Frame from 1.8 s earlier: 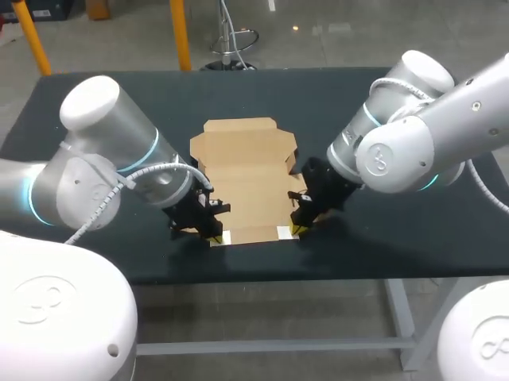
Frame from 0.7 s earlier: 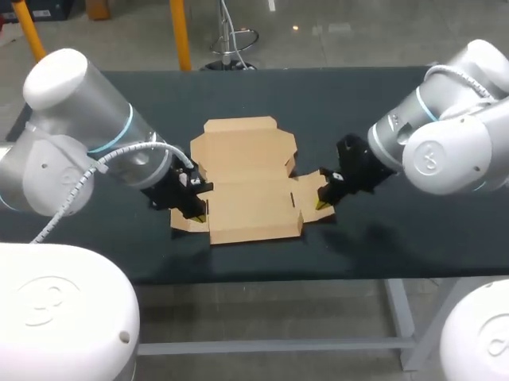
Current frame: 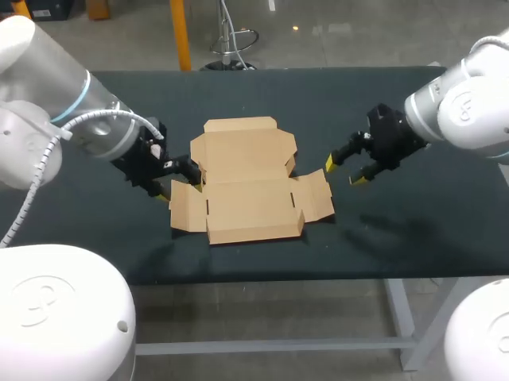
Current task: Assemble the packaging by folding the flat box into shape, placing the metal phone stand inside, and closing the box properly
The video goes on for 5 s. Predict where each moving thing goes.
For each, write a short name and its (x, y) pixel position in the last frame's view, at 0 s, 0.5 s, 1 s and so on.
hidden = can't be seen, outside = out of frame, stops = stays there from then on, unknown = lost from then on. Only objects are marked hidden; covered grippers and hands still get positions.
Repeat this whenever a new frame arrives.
brown cardboard box: (248, 183) (248, 183) (248, 183) (248, 183) (248, 183) (248, 183) (248, 184) (246, 184) (247, 182) (254, 178) (258, 173)
robot's left gripper: (182, 190) (168, 170) (170, 164) (166, 146) (163, 138) (160, 138) (157, 139) (155, 140) (156, 144) (162, 138) (164, 140)
robot's right gripper: (345, 174) (348, 154) (345, 152) (327, 145) (312, 144) (306, 145) (298, 144) (290, 143) (286, 141) (295, 132) (303, 127)

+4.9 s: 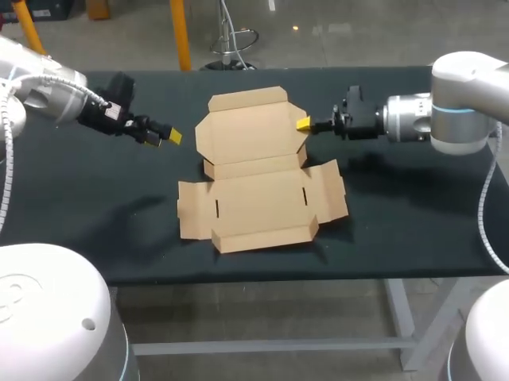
brown cardboard box: (258, 174) (257, 168) (255, 163) (251, 156) (247, 150) (246, 148) (245, 145) (244, 142) (245, 136) (247, 126) (249, 120)
robot's left gripper: (164, 139) (165, 138) (178, 124) (194, 114) (207, 108) (215, 105) (217, 104) (216, 105) (217, 100) (221, 88) (221, 83)
robot's right gripper: (303, 127) (302, 124) (304, 116) (303, 109) (299, 104) (300, 102) (299, 101) (298, 100) (314, 102) (337, 119) (346, 138)

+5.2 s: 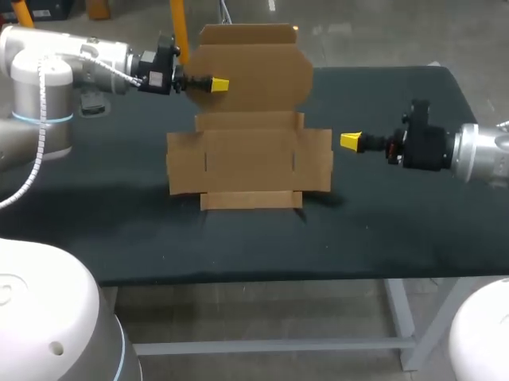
brown cardboard box: (250, 119) (249, 115) (251, 110) (251, 109) (250, 113) (250, 116) (250, 121) stops
robot's left gripper: (222, 83) (220, 81) (221, 78) (219, 78) (219, 84) (220, 86) (219, 94) stops
robot's right gripper: (348, 140) (341, 142) (343, 163) (345, 181) (338, 193) (332, 197) (317, 202) (309, 200) (292, 198) (269, 198) (253, 200)

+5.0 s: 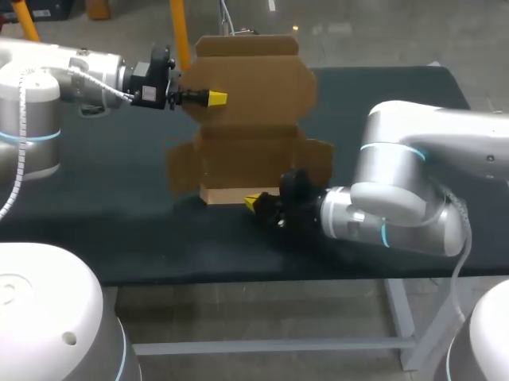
brown cardboard box: (250, 122) (250, 122) (250, 122) (250, 122) (250, 123) (250, 125) (249, 131) (248, 138) (248, 142) (249, 145) (250, 149)
robot's left gripper: (219, 97) (219, 97) (219, 97) (219, 97) (219, 97) (220, 99) (218, 110) (218, 119) (219, 127) (220, 136) (220, 140)

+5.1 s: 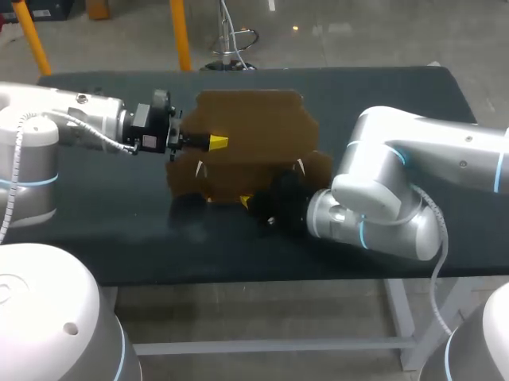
robot's right gripper: (248, 198) (248, 198) (248, 198) (248, 198) (246, 198) (253, 207) (274, 219) (308, 227) (345, 226) (367, 219) (358, 197)

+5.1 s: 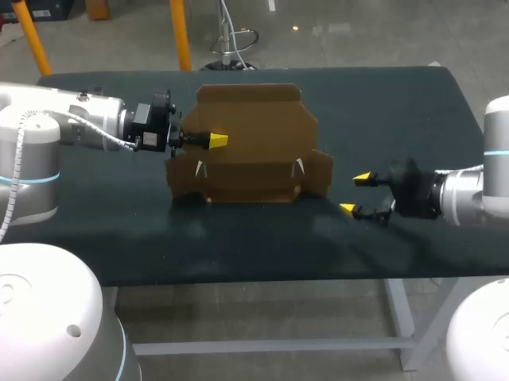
robot's right gripper: (354, 193) (340, 181) (331, 177) (325, 179) (321, 183) (311, 186) (301, 190) (294, 190) (300, 196) (316, 202) (324, 194)

